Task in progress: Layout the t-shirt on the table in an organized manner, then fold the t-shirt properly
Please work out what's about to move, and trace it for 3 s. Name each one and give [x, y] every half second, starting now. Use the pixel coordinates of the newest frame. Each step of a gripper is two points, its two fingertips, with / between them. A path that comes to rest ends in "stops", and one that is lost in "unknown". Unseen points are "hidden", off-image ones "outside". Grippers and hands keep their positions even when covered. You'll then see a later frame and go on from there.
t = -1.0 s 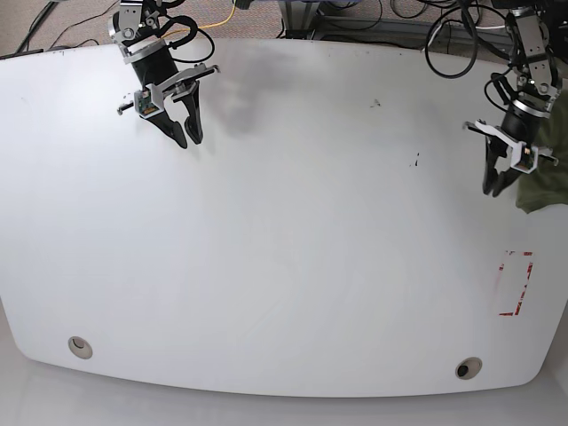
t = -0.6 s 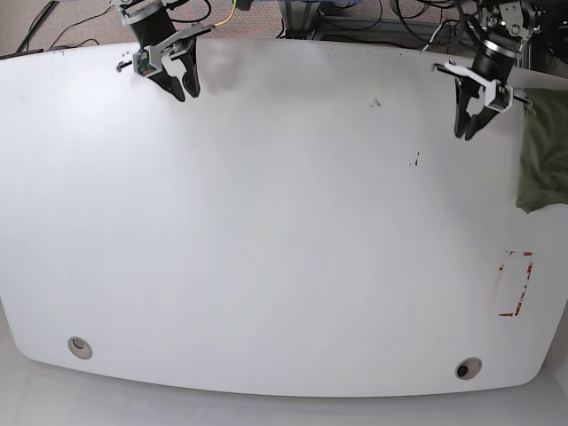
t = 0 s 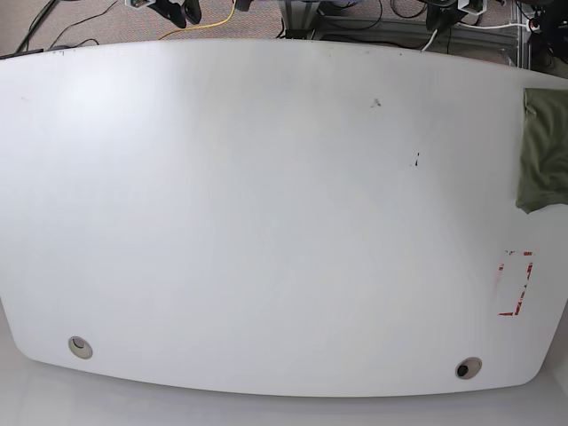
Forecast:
robot's left gripper: [442, 37]/[436, 35] outside outside outside outside outside [408, 2]/[404, 2]
robot's right gripper: [195, 27]/[184, 30] outside outside outside outside outside outside

